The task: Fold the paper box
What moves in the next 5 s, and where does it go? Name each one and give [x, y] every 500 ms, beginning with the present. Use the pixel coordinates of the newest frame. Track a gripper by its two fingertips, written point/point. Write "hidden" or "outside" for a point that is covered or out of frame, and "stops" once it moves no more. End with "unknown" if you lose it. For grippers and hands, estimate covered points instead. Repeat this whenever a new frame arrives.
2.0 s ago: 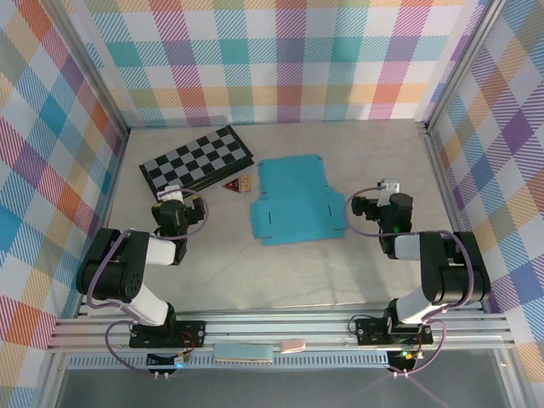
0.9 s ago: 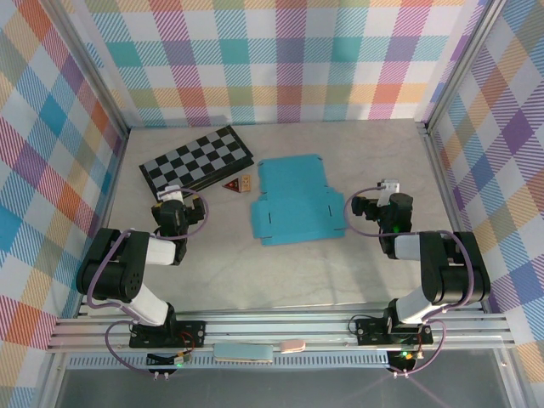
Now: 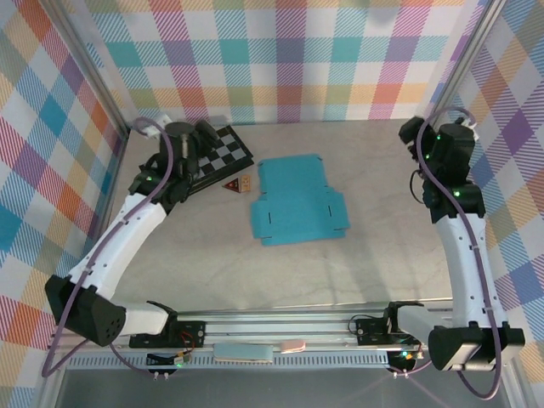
teal and white paper box: [298, 201] [298, 201] [298, 201] [298, 203] [299, 204] [300, 206] [303, 208] [305, 210] [308, 212] [310, 212] [311, 198]
robot's left gripper: [187, 145]/[206, 128] [243, 222]/[256, 213] [248, 194]/[256, 190] [252, 198]/[262, 197] [254, 202]/[265, 201] [265, 211]/[275, 208] [262, 216]/[273, 214] [262, 219]/[275, 218] [267, 224]/[278, 224] [272, 224]/[274, 223] [280, 208]/[280, 208]
robot's right gripper: [412, 124]/[431, 147] [332, 207]/[344, 218] [326, 206]/[336, 217] [327, 205]/[338, 216] [327, 208]/[338, 219] [330, 211]/[341, 221] [330, 216]/[342, 225] [329, 218]/[341, 228] [329, 225]/[341, 234] [332, 224]/[344, 232] [341, 205]/[355, 216]

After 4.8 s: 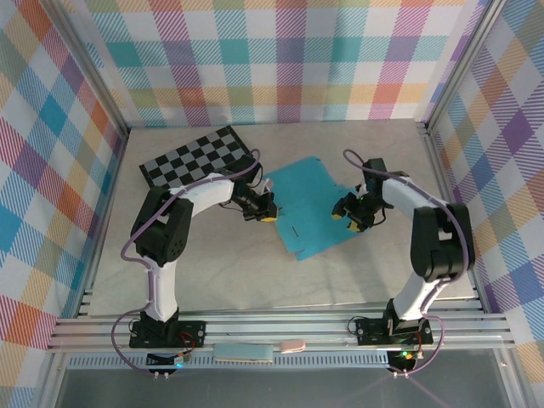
teal and white paper box: [311, 208] [312, 184] [314, 179] [315, 175] [339, 154] [351, 166] [342, 193] [338, 211] [341, 219] [335, 212] [333, 209]
robot's left gripper: [276, 219]/[276, 219] [286, 194]/[286, 193] [289, 188]/[289, 188] [290, 185]/[290, 185] [279, 179]/[289, 169] [257, 157]/[268, 148] [257, 164]/[267, 155] [257, 179]/[266, 172] [288, 183]/[298, 174] [293, 173]/[302, 161] [301, 175]/[309, 163]
robot's right gripper: [335, 218]/[347, 226] [347, 208]/[358, 226] [343, 197]/[347, 213] [345, 192]/[345, 198] [358, 158]/[358, 158] [385, 129]/[385, 130] [341, 156]/[341, 156] [331, 174]/[331, 174] [329, 170]/[329, 170] [329, 167]/[329, 167] [329, 164]/[329, 164]

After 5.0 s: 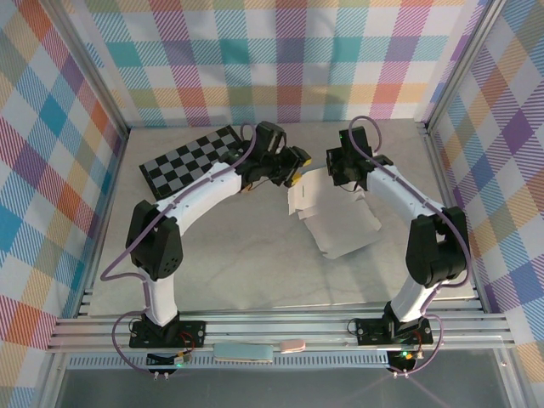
teal and white paper box: [333, 209] [333, 208] [333, 208] [333, 208] [334, 209] [332, 206] [326, 208] [319, 207] stops
robot's left gripper: [301, 175]/[309, 163] [309, 172]/[316, 160] [303, 169]/[311, 157] [278, 187]/[290, 181] [287, 199]/[301, 198] [293, 193]/[298, 193] [291, 199]/[292, 199] [280, 190]/[281, 190] stops
robot's right gripper: [329, 164]/[329, 164] [329, 165]/[329, 165] [331, 164]/[331, 164] [331, 164]/[331, 164] [330, 165]/[330, 165] [330, 164]/[330, 164] [341, 156]/[342, 176] [336, 156]/[335, 175] [323, 153]/[323, 164] [322, 157]/[322, 165] [321, 162]/[321, 164]

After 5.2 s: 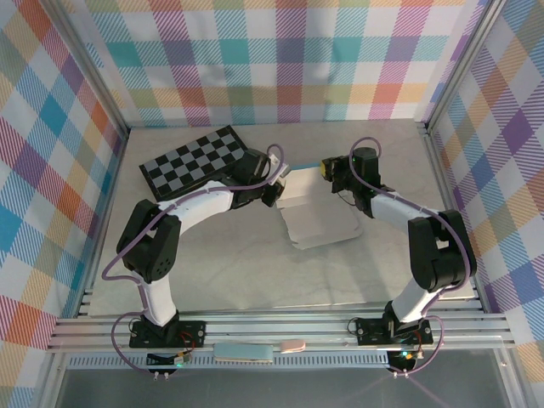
robot's left gripper: [279, 188]/[280, 189] [258, 176]/[267, 177] [245, 184]/[249, 183] [251, 187]/[255, 186] [264, 186]/[268, 187] [272, 190]/[276, 191] [274, 193]/[279, 194] [283, 195]/[288, 197] [283, 193]/[290, 196] [283, 197]/[290, 200] [286, 192]/[294, 195]

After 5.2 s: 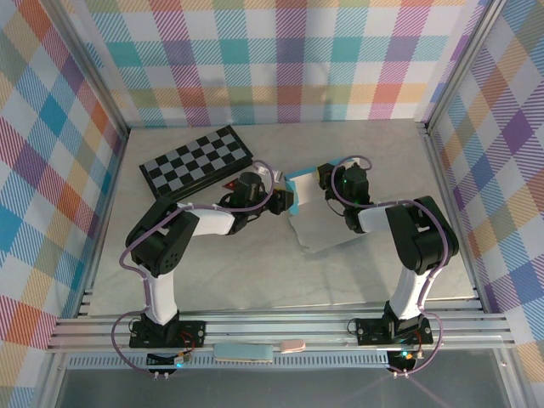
teal and white paper box: [326, 204] [327, 203] [328, 201] [330, 200] [331, 199] [332, 198] [333, 198] [333, 195] [327, 195] [312, 204] [304, 210]
robot's left gripper: [286, 192]/[294, 195] [289, 191]/[297, 195] [292, 187]/[295, 189] [294, 185]/[299, 186] [298, 182]/[298, 182] [299, 178]/[304, 180] [302, 176]/[303, 176] [302, 174]/[303, 174] [292, 177]/[293, 177] [278, 189]/[278, 189] [266, 196]/[267, 196]
robot's right gripper: [317, 167]/[317, 167] [320, 168]/[320, 168] [325, 168]/[325, 168] [327, 167]/[327, 167] [328, 165]/[328, 166] [330, 165]/[330, 165] [332, 165]/[332, 165] [332, 163]/[332, 163] [329, 164]/[330, 178] [344, 146]/[351, 162] [334, 160]/[344, 169]

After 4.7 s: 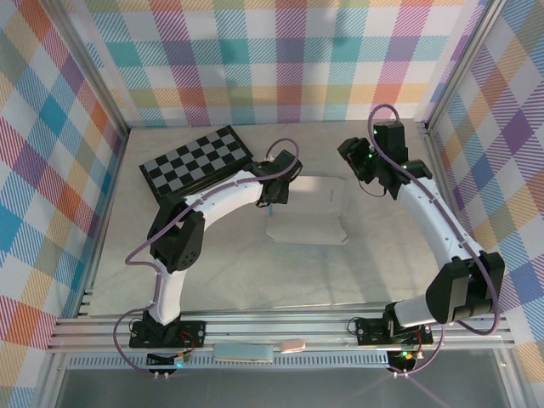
robot's right gripper: [342, 150]/[350, 161] [330, 164]/[341, 173] [326, 173]/[337, 182] [325, 175]/[331, 182] [327, 169]/[330, 174] [344, 179]/[351, 186] [337, 204]/[347, 211] [335, 204]/[341, 208] [332, 203]/[336, 205] [326, 202]/[330, 205] [337, 202]/[347, 208]

